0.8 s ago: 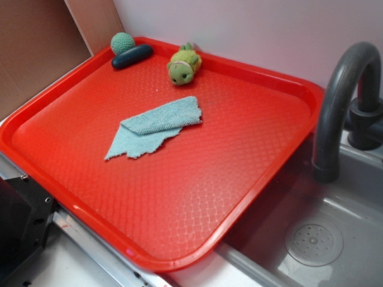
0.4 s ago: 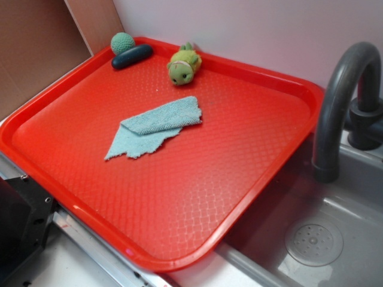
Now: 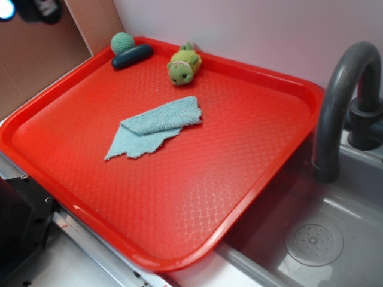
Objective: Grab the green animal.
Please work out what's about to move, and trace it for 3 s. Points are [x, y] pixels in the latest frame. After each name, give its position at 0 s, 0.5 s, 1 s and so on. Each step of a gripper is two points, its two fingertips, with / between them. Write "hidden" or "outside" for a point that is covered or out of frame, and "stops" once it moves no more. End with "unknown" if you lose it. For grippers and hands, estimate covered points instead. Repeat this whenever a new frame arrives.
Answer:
green plush turtle: [184, 65] [184, 65] [184, 65] [183, 63] [179, 65] [161, 53] [114, 33]
black robot gripper: [3, 20]/[43, 23] [67, 39]/[117, 39] [116, 49]/[163, 56] [152, 63]/[196, 72] [158, 69]/[194, 78] [142, 56]/[175, 67] [99, 33]/[121, 41]

